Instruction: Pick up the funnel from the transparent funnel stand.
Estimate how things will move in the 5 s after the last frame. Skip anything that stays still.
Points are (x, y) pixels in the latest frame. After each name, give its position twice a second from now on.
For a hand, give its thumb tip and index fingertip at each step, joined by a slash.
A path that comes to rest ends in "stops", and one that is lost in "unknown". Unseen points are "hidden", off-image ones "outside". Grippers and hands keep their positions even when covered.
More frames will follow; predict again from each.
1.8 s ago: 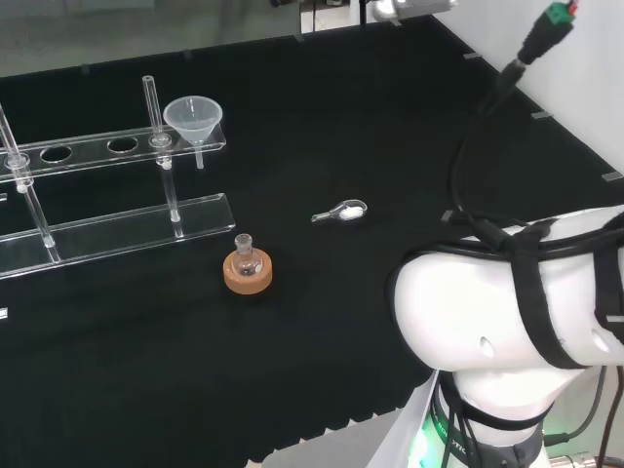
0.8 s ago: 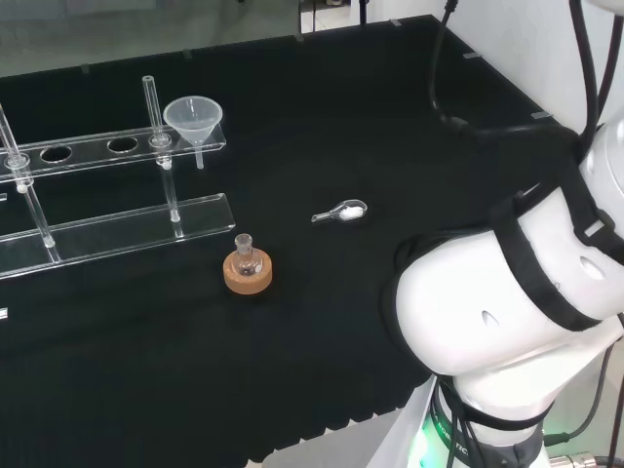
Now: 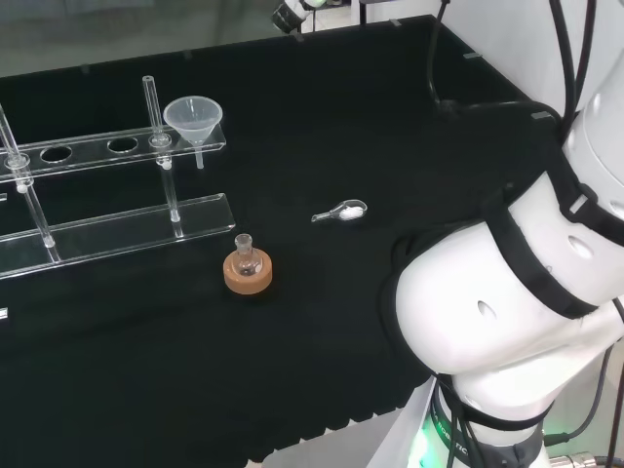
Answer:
white robot hand: (279, 24)/(268, 0) (264, 41)/(256, 0) (267, 63)/(260, 5) (246, 77)/(235, 18) (233, 92)/(220, 38) (217, 106)/(202, 54) (200, 115)/(189, 67) (189, 125)/(180, 75) (188, 133)/(178, 82) (194, 137)/(181, 86) (197, 139)/(180, 88)

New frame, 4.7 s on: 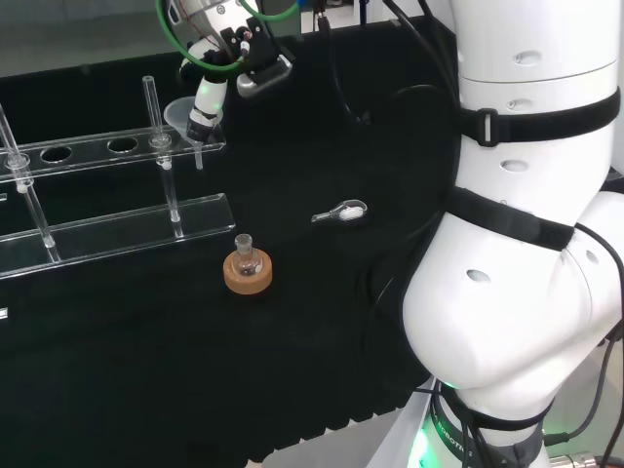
white robot hand: (196, 138)/(181, 87) (198, 140)/(179, 88) (197, 141)/(176, 89) (197, 144)/(175, 92) (196, 140)/(175, 92) (198, 141)/(173, 96) (197, 142)/(175, 99) (195, 143)/(177, 102) (192, 139)/(179, 104) (196, 143)/(184, 109) (192, 140)/(180, 103)

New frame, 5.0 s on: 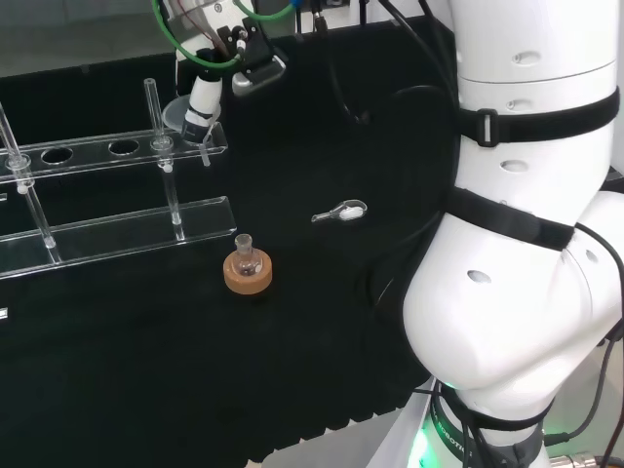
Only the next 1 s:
translucent plastic funnel: (192, 120) (198, 104) (197, 83)
white robot hand: (192, 140)/(180, 103) (199, 127)/(187, 87) (198, 107)/(185, 67)

